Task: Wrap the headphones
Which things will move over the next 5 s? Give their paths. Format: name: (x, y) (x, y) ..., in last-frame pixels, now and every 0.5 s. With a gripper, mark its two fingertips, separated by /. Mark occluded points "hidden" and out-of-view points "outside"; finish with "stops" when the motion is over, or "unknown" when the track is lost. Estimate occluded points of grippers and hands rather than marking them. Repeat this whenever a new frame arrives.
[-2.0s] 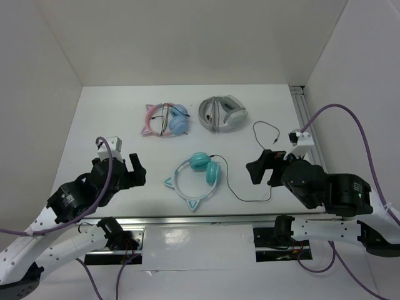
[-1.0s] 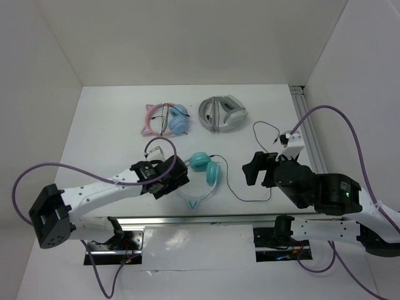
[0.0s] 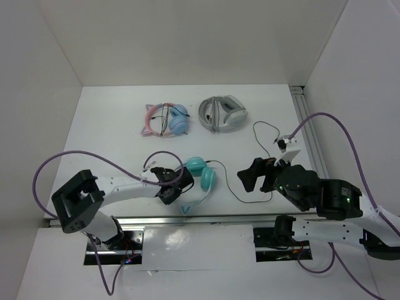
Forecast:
teal cat-ear headphones: (192, 182) (168, 153) (149, 137) (137, 133) (142, 133) (136, 127) (138, 127) (152, 144) (180, 183) (191, 202) (188, 198)
robot's left gripper: (171, 198)/(173, 196) (133, 154)/(136, 153) (106, 142)/(109, 141) (99, 140)/(103, 139) (106, 140)/(109, 139) (101, 136)/(105, 135) (99, 133)/(103, 132) (121, 141)/(124, 141) (161, 164)/(163, 166) (178, 169)/(179, 172) (173, 168)/(175, 171)
robot's right gripper: (238, 172)/(259, 168) (204, 181)/(222, 169) (196, 153)/(214, 146) (190, 156)/(202, 149) (187, 161)/(198, 153) (193, 170)/(197, 167) (197, 174)/(197, 174) (203, 184)/(203, 184) (224, 165)/(224, 165) (226, 163)/(226, 163) (225, 158)/(225, 158)

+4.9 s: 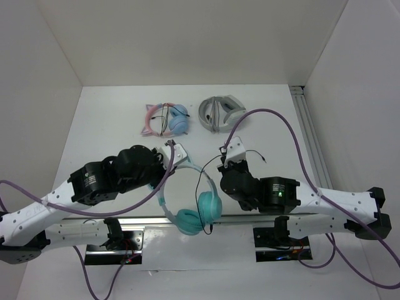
teal cat-ear headphones: (189, 198) (184, 194) (187, 191) (187, 178) (166, 146) (152, 122) (154, 115) (162, 128) (174, 171) (180, 191) (192, 192)
robot's left gripper: (173, 168)/(175, 171) (164, 164)/(166, 166) (164, 162)/(166, 164) (163, 151)/(165, 153) (137, 139)/(139, 139) (120, 129)/(122, 128) (116, 118)/(119, 117) (128, 128)/(131, 127) (146, 157)/(149, 158) (155, 171)/(157, 173) (166, 172)/(168, 174)
robot's right gripper: (226, 159)/(226, 159) (218, 161)/(218, 161) (196, 171)/(196, 171) (179, 179)/(182, 176) (182, 184)/(184, 182) (175, 207)/(175, 207) (175, 223)/(175, 223) (172, 221)/(172, 221) (187, 189)/(187, 189) (212, 163)/(212, 163) (217, 137)/(217, 137)

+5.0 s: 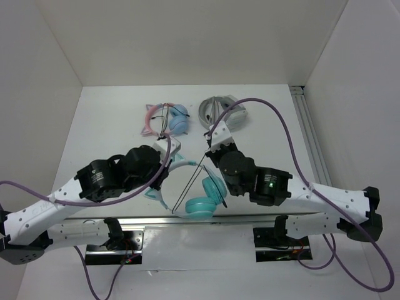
teal cat-ear headphones: (192, 192) (184, 190) (184, 194) (187, 173) (183, 160) (182, 156) (183, 157) (175, 154) stops
robot's left gripper: (166, 173)/(168, 175) (159, 167)/(161, 168) (162, 167)/(164, 169) (158, 153)/(161, 154) (147, 142)/(150, 143) (148, 142)/(151, 142) (151, 143)/(154, 144) (142, 141)/(145, 142) stops
robot's right gripper: (217, 137)/(217, 137) (207, 145)/(208, 145) (193, 155)/(195, 153) (190, 161)/(192, 158) (189, 173)/(193, 169) (185, 175)/(193, 167) (184, 167)/(184, 167) (184, 178)/(184, 178) (180, 183)/(181, 181) (178, 184)/(182, 179) (174, 175)/(178, 171)

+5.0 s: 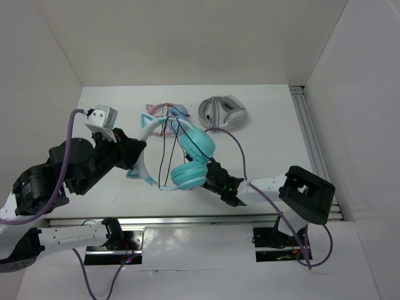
teal cat-ear headphones: (177, 153) (177, 153) (172, 145) (175, 139) (177, 155) (180, 186) (178, 200) (178, 203) (178, 203) stops
robot's left gripper: (142, 141)/(145, 141) (143, 141)/(145, 142) (136, 138)/(138, 138) (138, 137)/(141, 137) (144, 150)/(147, 150) (152, 167)/(154, 168) (159, 180)/(160, 182) (161, 175)/(162, 178) (161, 176)/(163, 178) (165, 179)/(166, 181) (165, 176)/(167, 179)
robot's right gripper: (175, 174)/(177, 173) (175, 177)/(176, 177) (176, 184)/(176, 184) (174, 217)/(174, 217) (172, 208)/(172, 208) (185, 201)/(185, 201) (193, 191)/(193, 191) (198, 183)/(198, 183) (196, 180)/(196, 180) (197, 178)/(197, 178) (200, 179)/(201, 177)

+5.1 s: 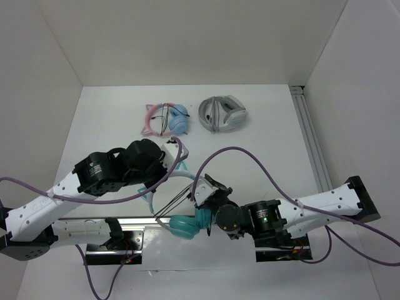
teal cat-ear headphones: (180, 206) (182, 207) (176, 208) (180, 202) (201, 188) (224, 164) (227, 158) (229, 162) stops
robot's left gripper: (165, 176)/(167, 178) (167, 177)/(169, 180) (160, 176)/(162, 179) (162, 174)/(163, 176) (180, 160)/(182, 162) (202, 145)/(204, 147) (209, 142)/(210, 143) (208, 151)/(210, 152) (200, 147)/(217, 152) (191, 134)/(211, 141) (106, 160)/(125, 168)
robot's right gripper: (202, 176)/(205, 174) (203, 173)/(212, 165) (212, 169)/(226, 159) (211, 167)/(227, 157) (223, 145)/(251, 144) (251, 135)/(278, 138) (262, 138)/(286, 138) (254, 141)/(279, 140) (252, 143)/(276, 141) (242, 147)/(268, 144) (250, 158)/(272, 151)

